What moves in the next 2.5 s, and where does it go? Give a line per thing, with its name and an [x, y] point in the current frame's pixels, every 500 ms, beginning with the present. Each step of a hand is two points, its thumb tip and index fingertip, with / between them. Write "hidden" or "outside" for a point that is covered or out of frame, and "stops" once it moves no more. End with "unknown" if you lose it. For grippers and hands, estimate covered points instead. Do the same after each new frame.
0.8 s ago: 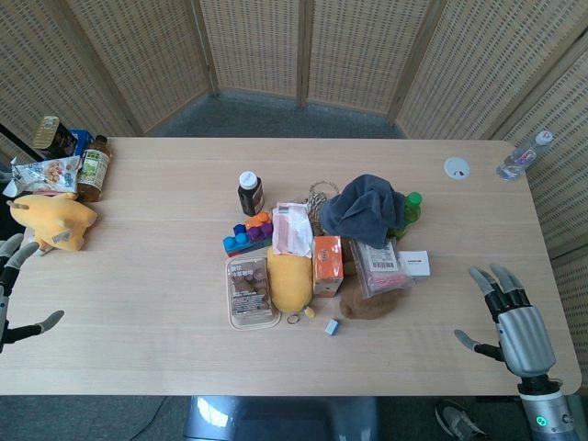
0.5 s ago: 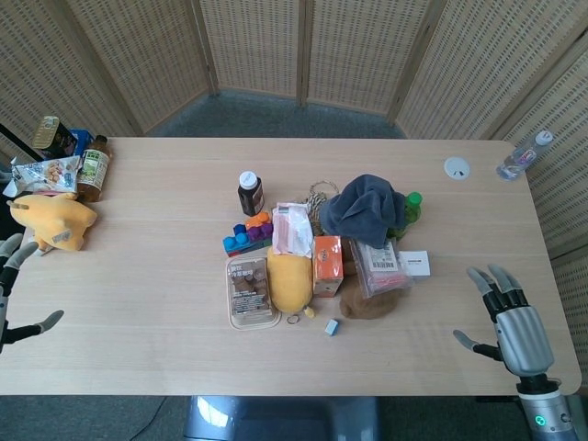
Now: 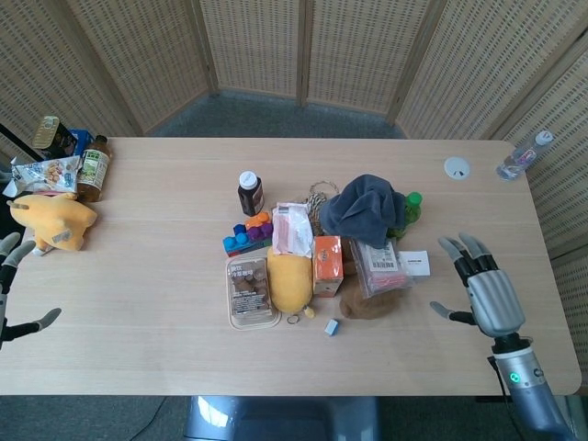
left robot hand: [60, 310]/[34, 243] [56, 306]/[30, 240] [49, 302]/[22, 239] [47, 302]/[19, 239] [48, 302]/[20, 239] [51, 304]/[24, 240]
right robot hand: [431, 303]/[440, 239] [395, 263]/[389, 198] [366, 239]/[357, 182] [361, 231]/[357, 200] [364, 229]/[364, 210] [357, 217]/[357, 197]

